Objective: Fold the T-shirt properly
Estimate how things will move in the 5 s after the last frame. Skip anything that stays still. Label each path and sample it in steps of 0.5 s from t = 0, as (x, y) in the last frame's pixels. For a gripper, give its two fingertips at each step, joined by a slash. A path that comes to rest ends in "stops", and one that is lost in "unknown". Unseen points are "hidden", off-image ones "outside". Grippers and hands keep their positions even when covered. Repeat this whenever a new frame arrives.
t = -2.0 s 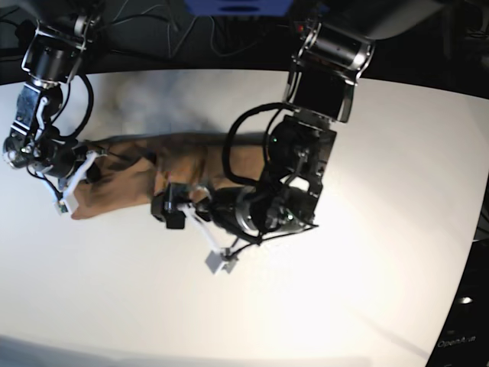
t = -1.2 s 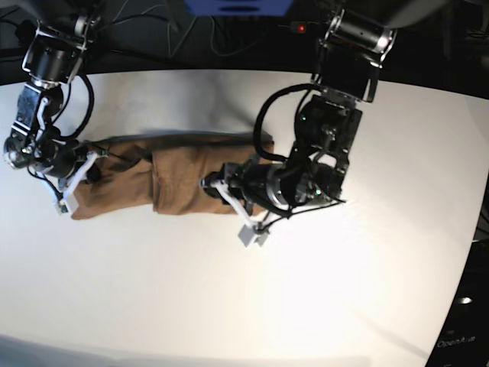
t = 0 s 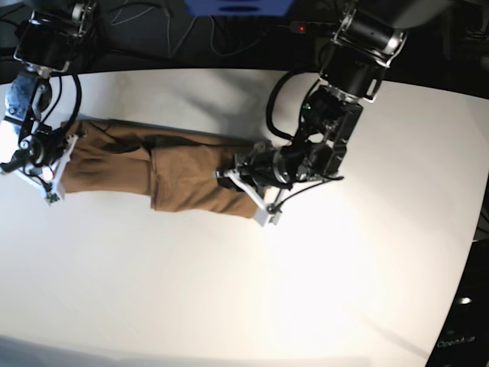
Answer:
brown T-shirt: (167, 166) (162, 164) (162, 164) (162, 165) (163, 165) (164, 166) (166, 168) (167, 170) (172, 173) stops
robot's left gripper: (246, 187)/(244, 187) (249, 179)/(247, 180) (249, 179)/(247, 179) (249, 177)/(247, 177) (249, 177)/(247, 177) (249, 177)/(248, 177) (251, 176)/(249, 176) (251, 176)/(250, 176) (262, 180)/(260, 180) (262, 192)/(261, 192) (259, 198)/(257, 198)
robot's right gripper: (103, 144)/(94, 148) (90, 149)/(73, 156) (101, 146)/(79, 153) (106, 148)/(82, 155) (108, 147)/(77, 156) (107, 149)/(76, 159) (117, 151)/(82, 159) (118, 157)/(96, 161) (113, 161)/(110, 161) (114, 154)/(111, 155) (112, 151)/(109, 152)

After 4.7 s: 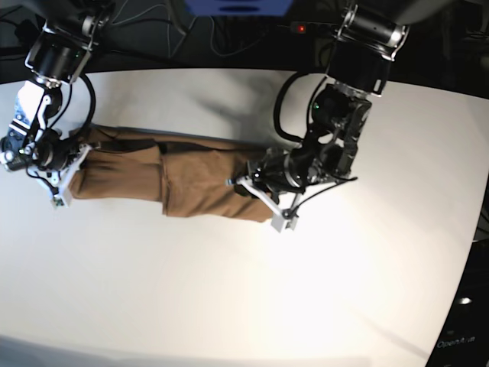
brown T-shirt: (174, 174) (170, 173) (173, 173) (188, 176) (204, 178) (212, 180) (217, 182) stops
robot's left gripper: (259, 198)/(257, 198) (281, 211)/(279, 211) (302, 187)/(301, 187) (306, 186)/(304, 186) (297, 182)/(296, 182) (293, 181)/(291, 181) (295, 183)/(294, 183) (308, 182)/(306, 183) (310, 157)/(308, 156) (315, 157)/(313, 157) (315, 157)/(313, 157)
robot's right gripper: (115, 153)/(112, 154) (106, 160)/(103, 161) (125, 164)/(122, 166) (178, 155)/(175, 158) (225, 163)/(222, 167) (254, 181)/(252, 185) (282, 156)/(280, 160) (284, 139)/(282, 143) (285, 154)/(283, 158) (280, 152)/(278, 157) (285, 139)/(275, 168)

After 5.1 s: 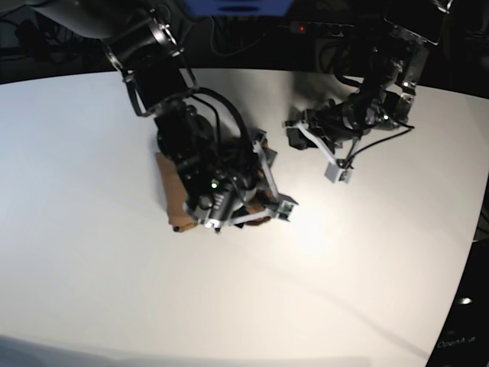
robot's left gripper: (315, 158)/(313, 158) (331, 160)/(330, 160) (349, 169)/(348, 169) (349, 169)/(348, 170) (350, 170)/(348, 170) (347, 165)/(345, 166) (304, 143)/(302, 142) (273, 140)/(271, 140) (260, 139)/(258, 139) (247, 144)/(246, 144) (242, 153)/(241, 153)
robot's right gripper: (289, 136)/(277, 168) (300, 139)/(283, 183) (263, 171)/(259, 179) (252, 154)/(252, 155) (286, 135)/(285, 136) (214, 176)/(214, 177) (212, 186)/(212, 188) (199, 197)/(198, 198) (195, 196)/(195, 198) (184, 211)/(184, 212) (188, 196)/(188, 197)

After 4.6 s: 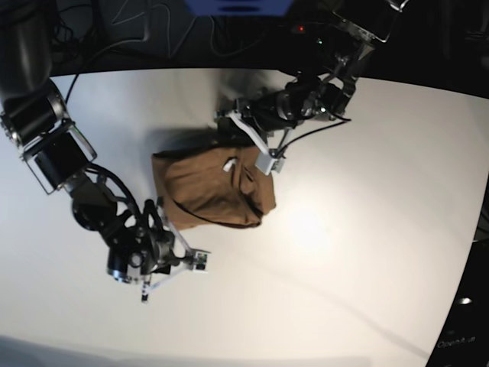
brown T-shirt: (215, 183) (215, 188) (214, 198) (214, 219) (213, 222) (215, 222) (221, 220) (232, 223) (238, 227) stops
robot's left gripper: (244, 145)/(243, 145) (246, 154)/(244, 154) (250, 174)/(248, 173) (272, 220)/(270, 220) (278, 246)/(276, 246) (304, 225)/(303, 225) (315, 244)/(313, 244) (295, 252)/(293, 252) (307, 252)/(305, 252) (338, 241)/(336, 241) (431, 206)/(430, 206)
robot's right gripper: (187, 212)/(187, 213) (186, 195)/(186, 196) (166, 211)/(166, 212) (145, 196)/(144, 197) (162, 188)/(161, 189) (178, 186)/(178, 187) (188, 169)/(187, 170) (206, 156)/(206, 157) (226, 153)/(225, 154) (231, 146)/(230, 147) (176, 145)/(175, 146)

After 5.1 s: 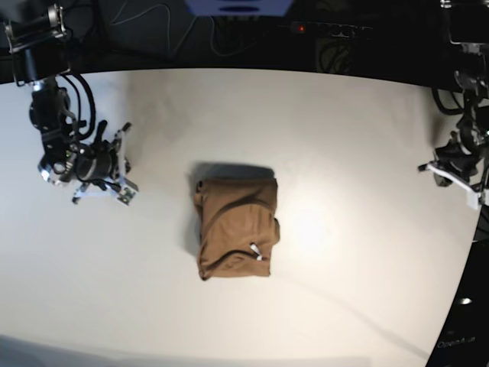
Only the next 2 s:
robot's left gripper: (456, 192)/(454, 192) (446, 96)/(445, 95) (384, 7)/(382, 7) outside outside
robot's right gripper: (161, 139)/(160, 140) (111, 97)/(110, 98) (111, 20)/(111, 21) outside (153, 1)/(152, 1)

